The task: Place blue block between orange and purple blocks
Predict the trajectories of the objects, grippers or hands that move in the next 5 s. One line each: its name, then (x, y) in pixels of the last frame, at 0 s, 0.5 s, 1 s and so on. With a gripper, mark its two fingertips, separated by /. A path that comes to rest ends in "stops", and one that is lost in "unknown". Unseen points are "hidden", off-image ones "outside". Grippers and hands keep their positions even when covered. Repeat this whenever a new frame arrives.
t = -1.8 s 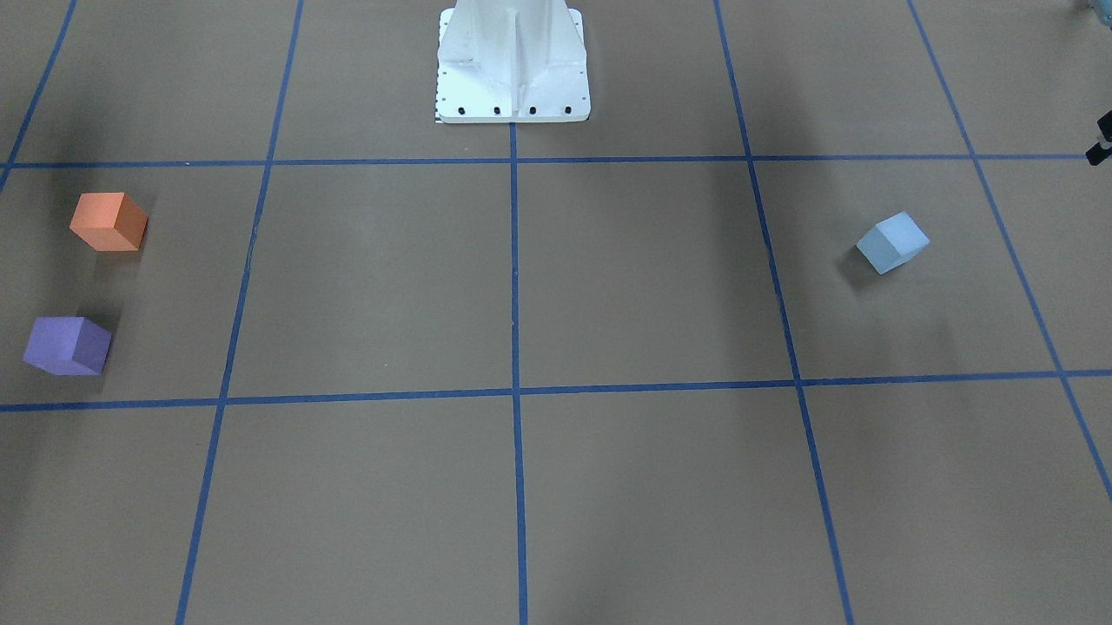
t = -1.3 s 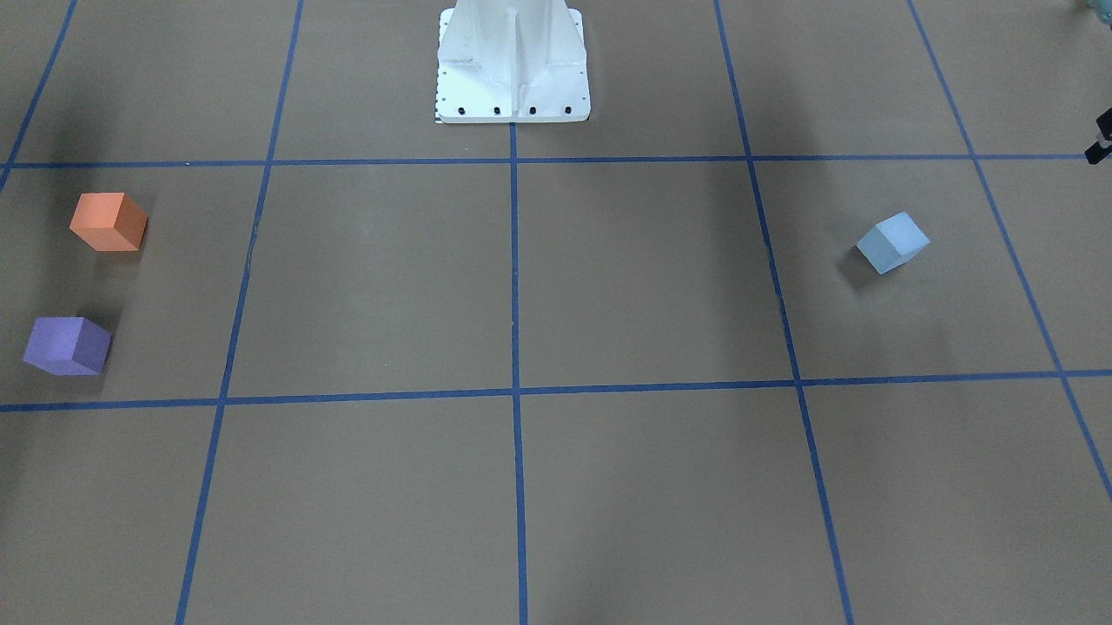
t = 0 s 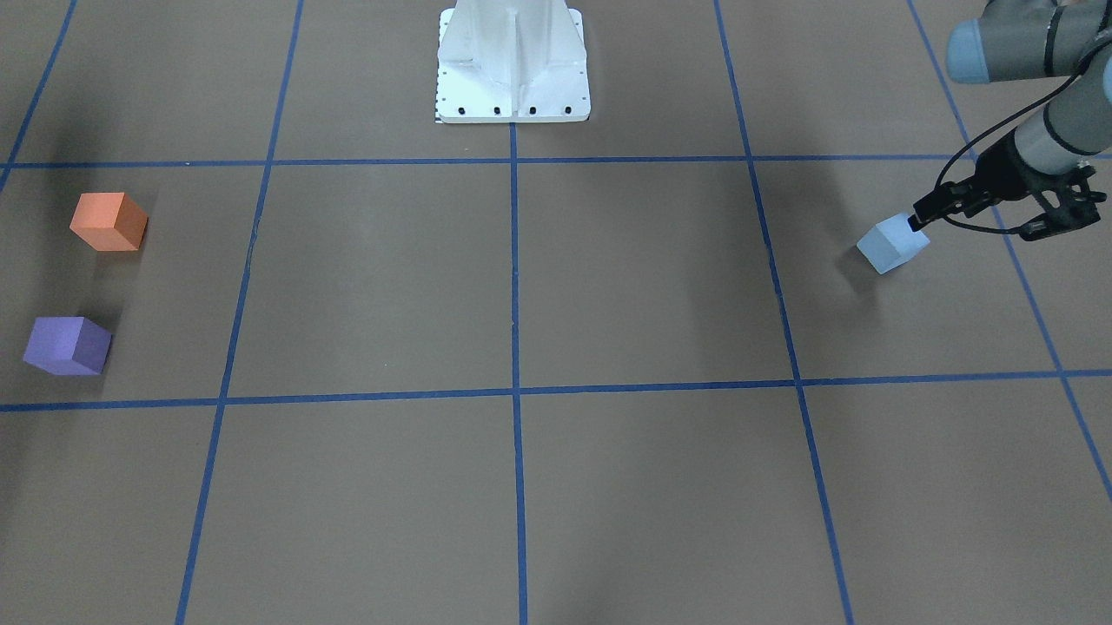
light blue block: (893, 243) (893, 243) (893, 243) (883, 243) (831, 243) (719, 249) (549, 259) (421, 265) (404, 258) (393, 254) (393, 254)
robot's left gripper: (964, 213)/(914, 225) (926, 235)/(879, 250) (916, 239)/(868, 254) (911, 241)/(866, 255) (867, 236)/(839, 247) (730, 246)/(699, 253) (557, 264)/(522, 264) (429, 267)/(393, 265) (413, 260)/(377, 257) (422, 252)/(363, 248) (466, 215)/(399, 210)
robot's right gripper: outside outside outside outside outside outside outside outside (20, 228)/outside (33, 233)/outside (128, 274)/(65, 293)

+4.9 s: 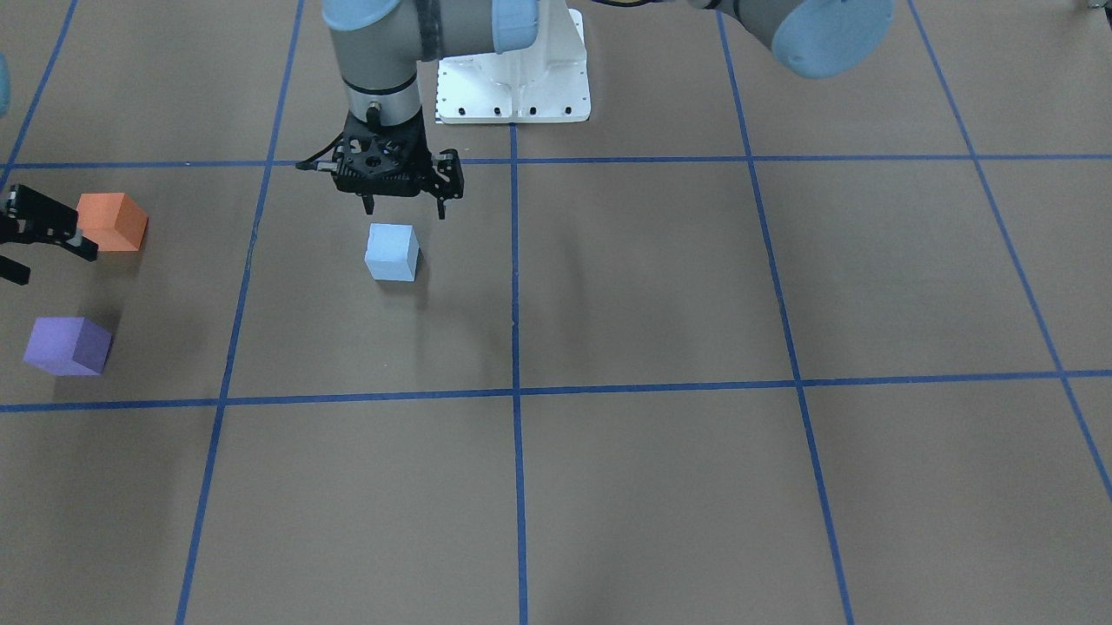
light blue block: (393, 254) (393, 254) (393, 254) (392, 254) (390, 254) (388, 255) (305, 256) (183, 258) (72, 254) (68, 261) (70, 273)
robot's left gripper: (442, 218)/(376, 213) (649, 248)/(581, 244) (795, 281)/(725, 274) (802, 286)/(734, 279) (801, 285)/(733, 279) (801, 285)/(733, 279) (799, 284)/(732, 278) (795, 279)/(726, 276) (787, 270)/(718, 267) stops
robot's right gripper: (92, 263)/(29, 286) (315, 290)/(252, 295) (418, 270)/(358, 268) (419, 271)/(361, 269) (422, 267)/(365, 264) (427, 259)/(374, 257) (395, 271)/(359, 269) (240, 290)/(202, 284) (114, 261)/(78, 257) (105, 271)/(70, 265) (108, 283)/(73, 277)

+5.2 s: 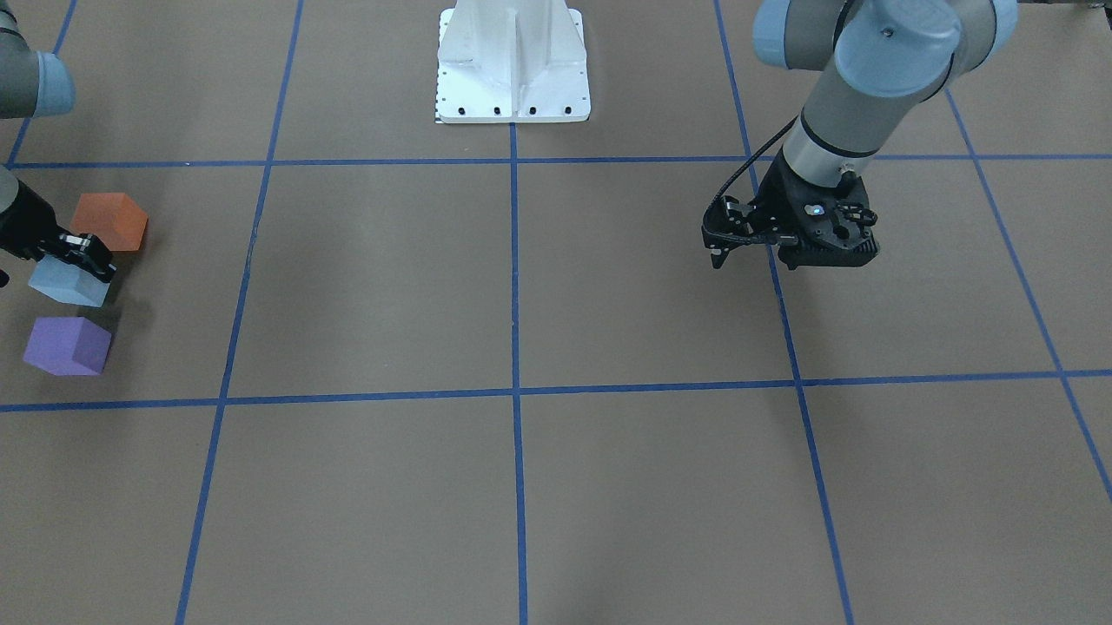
light blue block: (71, 278) (81, 281) (91, 283) stops
robot's left gripper: (786, 265)/(718, 263) (787, 265)/(718, 264) (787, 265)/(718, 264) (786, 265)/(718, 263) (786, 264)/(717, 261) (785, 262)/(716, 260) (784, 261)/(715, 259) (782, 261)/(713, 258) (782, 261)/(713, 258) (827, 238)/(758, 233) (998, 242)/(923, 230)
robot's right gripper: (112, 284)/(77, 279) (125, 284)/(90, 279) (134, 291)/(99, 286) (133, 291)/(98, 287) (131, 290)/(96, 286) (130, 290)/(96, 286) (129, 290)/(93, 286) (135, 287)/(78, 281) (107, 272)/(50, 267) (3, 260)/outside outside

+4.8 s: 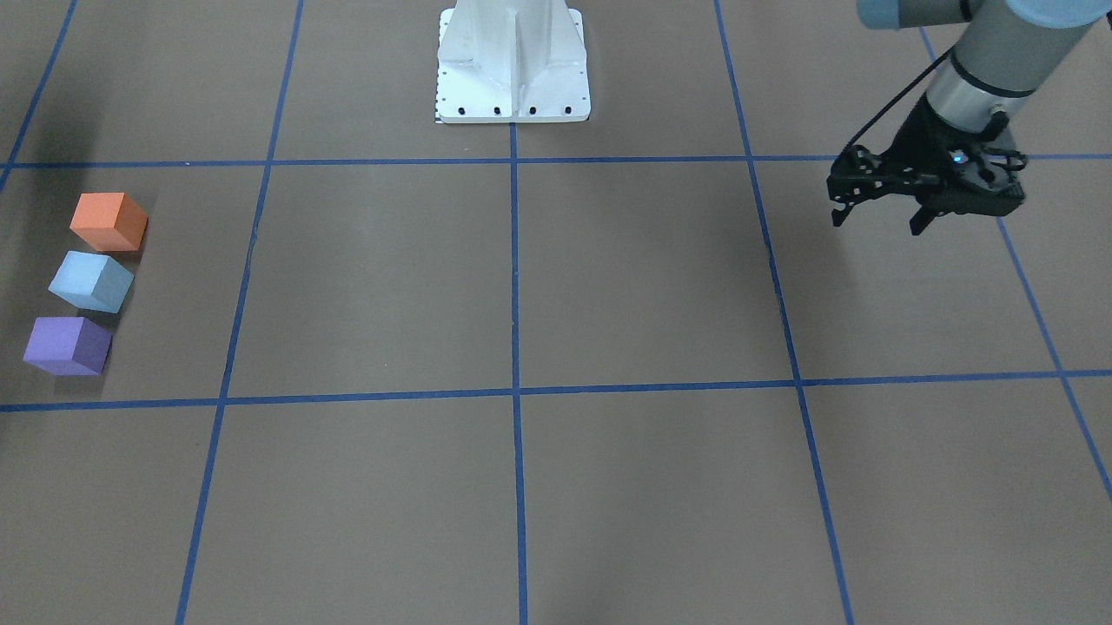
robot's left gripper: (906, 231)/(834, 223) outside/(1049, 245) outside outside outside outside outside outside outside stops

